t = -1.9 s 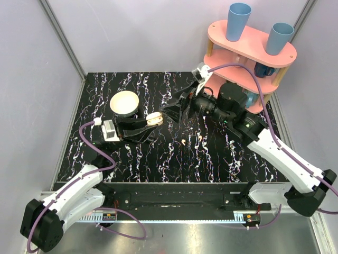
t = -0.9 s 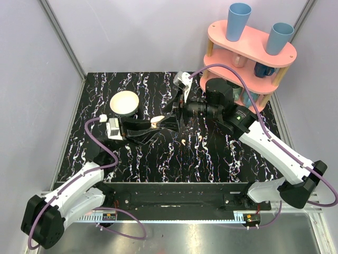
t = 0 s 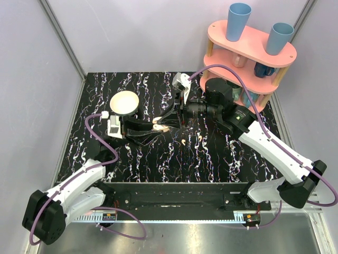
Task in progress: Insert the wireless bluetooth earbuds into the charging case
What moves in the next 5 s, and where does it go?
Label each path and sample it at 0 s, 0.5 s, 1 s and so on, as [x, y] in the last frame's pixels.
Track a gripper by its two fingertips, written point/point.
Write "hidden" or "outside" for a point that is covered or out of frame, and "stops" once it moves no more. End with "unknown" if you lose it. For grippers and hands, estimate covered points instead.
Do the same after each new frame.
cream charging case: [161, 125] [161, 124] [160, 124] [161, 122] [162, 120] [158, 120] [150, 122] stops
left gripper: [161, 125]/[163, 131] [161, 125]/[163, 131] [161, 125]/[163, 131] [161, 123]/[164, 129] [162, 122]/[165, 128] [158, 121]/[161, 127] [152, 123]/[154, 129] [150, 124]/[153, 130] stops
right gripper: [157, 122]/[161, 115] [158, 121]/[161, 115] [158, 120]/[161, 115] [159, 119]/[162, 113] [159, 123]/[163, 111] [168, 113]/[175, 96] [194, 118]/[197, 102] [201, 128]/[203, 119] [199, 136]/[204, 136] stops

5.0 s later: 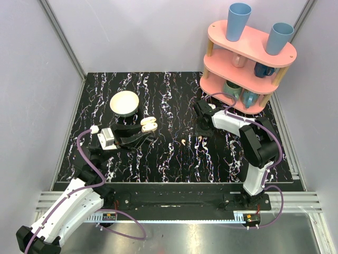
cream charging case: [149, 124] [149, 124] [149, 124] [150, 124] [150, 124] [150, 124] [151, 124] [151, 124] [152, 122] [153, 118] [154, 117]
left gripper: [150, 125]/[153, 131] [150, 125]/[153, 131] [151, 125]/[153, 131] [151, 125]/[153, 131] [151, 125]/[154, 131] [152, 125]/[154, 131] [152, 125]/[154, 131] [152, 125]/[155, 131] [153, 122]/[156, 128] [154, 119]/[157, 124] [155, 117]/[158, 122]
right gripper: [198, 137]/[203, 137] [198, 137]/[203, 137] [198, 137]/[203, 137] [198, 137]/[203, 137] [199, 137]/[203, 137] [199, 138]/[202, 138] [200, 138]/[202, 138] [198, 133]/[200, 133] [190, 114]/[193, 114] [180, 106]/[183, 104] [170, 104]/[172, 102]

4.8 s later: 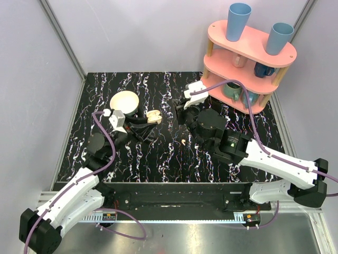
cream charging case: [154, 117] [154, 116] [154, 115] [154, 115] [155, 115] [155, 116] [155, 115] [152, 113] [148, 114] [144, 116] [143, 117]
cream earbud: hidden hidden hidden hidden hidden hidden [157, 116] [156, 115] [152, 115] [148, 117] [147, 118]
left gripper: [155, 117]/[157, 123] [155, 116]/[158, 122] [156, 116]/[159, 121] [155, 116]/[159, 121] [156, 117]/[160, 122] [157, 117]/[160, 122] [156, 116]/[159, 122] [153, 114]/[156, 120] [149, 115]/[152, 121] [146, 117]/[149, 122] [145, 118]/[148, 123]
right gripper: [174, 102]/[176, 101] [163, 108]/[165, 106] [156, 112]/[158, 110] [155, 112]/[157, 110] [156, 113]/[158, 111] [157, 114]/[159, 112] [157, 119]/[161, 113] [157, 122]/[169, 108] [180, 118]/[188, 101] [192, 124]/[194, 115] [181, 138]/[187, 137]

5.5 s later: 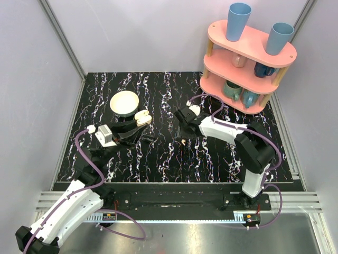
cream charging case: [143, 118] [143, 118] [143, 118] [143, 118] [143, 118] [143, 118] [145, 117] [147, 114] [149, 112] stops
cream earbud: [147, 119] [147, 119] [147, 119] [147, 119] [147, 119] [148, 119] [149, 118] [152, 115] [153, 113] hidden hidden
left gripper: [145, 119]/[148, 124] [145, 119]/[148, 124] [145, 119]/[148, 124] [145, 119]/[148, 124] [145, 119]/[148, 124] [145, 119]/[149, 124] [147, 118]/[150, 123] [149, 115]/[152, 120] stops
right gripper: [178, 140]/[186, 139] [180, 140]/[186, 140] [181, 141]/[185, 141] [182, 141]/[185, 141] [182, 141]/[185, 141] [181, 138]/[184, 138] [176, 122]/[178, 123] [167, 109]/[169, 108] [157, 103]/[159, 101] [147, 108]/[149, 106] [144, 111]/[145, 109]

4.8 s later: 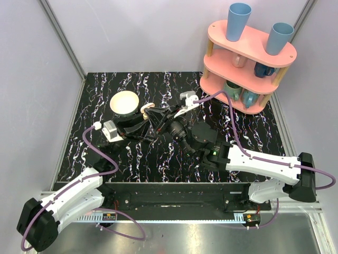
cream charging case: [148, 111] [149, 111] [148, 111] [147, 110] [146, 110] [144, 109] [147, 114] [152, 122] [157, 127] [165, 132] [174, 138]
cream earbud: hidden hidden hidden hidden hidden [148, 108] [152, 115] [156, 123] [160, 129] hidden hidden
cream earbud: hidden hidden hidden hidden hidden [143, 111] [146, 117] [150, 125] [153, 130] hidden hidden
left gripper: [149, 113]/[153, 118] [150, 113]/[153, 118] [149, 113]/[152, 118] [148, 112]/[151, 117] [147, 111]/[151, 116] [145, 110]/[148, 116] [149, 116]/[152, 121] [154, 123]/[156, 128] [158, 127]/[161, 133] [165, 130]/[167, 135] [174, 135]/[176, 140]
right gripper: [144, 111]/[146, 108] [143, 111]/[145, 109] [143, 111]/[145, 108] [142, 111]/[144, 108] [142, 111]/[144, 108] [138, 114]/[150, 106] [143, 115]/[152, 105] [151, 116]/[152, 104] [158, 121]/[155, 109] [174, 128]/[173, 113] [194, 128]/[198, 111]

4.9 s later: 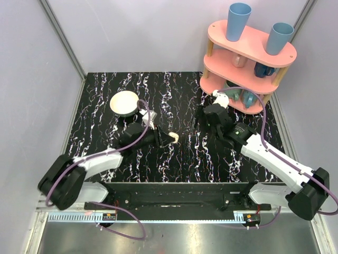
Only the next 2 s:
cream charging case: [173, 138] [179, 140] stops
left gripper: [173, 134]/[175, 140] [180, 137]/[182, 141] [180, 137]/[182, 142] [171, 125]/[176, 137] [156, 115]/[156, 129]
right gripper: [194, 128]/[198, 110] [193, 135]/[200, 116] [192, 136]/[200, 116] [195, 135]/[202, 116] [208, 131]/[214, 111]

